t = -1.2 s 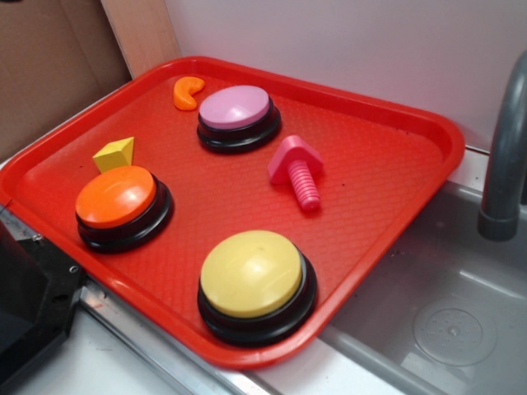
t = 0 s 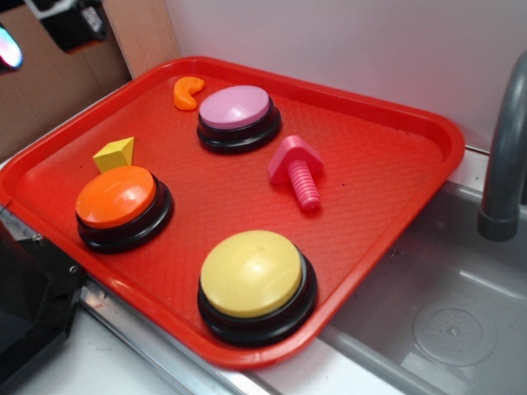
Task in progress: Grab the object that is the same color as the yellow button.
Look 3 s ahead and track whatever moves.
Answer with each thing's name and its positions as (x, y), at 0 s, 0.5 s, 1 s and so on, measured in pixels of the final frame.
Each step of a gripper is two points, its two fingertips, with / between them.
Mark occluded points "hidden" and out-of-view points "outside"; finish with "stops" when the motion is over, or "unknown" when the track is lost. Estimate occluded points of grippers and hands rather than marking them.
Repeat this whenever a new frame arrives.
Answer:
yellow wedge block: (115, 156) (115, 156) (115, 156) (115, 156) (111, 159) (103, 157) (99, 138)
robot's right gripper: (37, 87)/(103, 67) (74, 129)/(140, 108) (96, 149)/(155, 127) (102, 168)/(160, 151) (100, 190)/(157, 176) (99, 193)/(142, 180) (103, 135)/(148, 123)

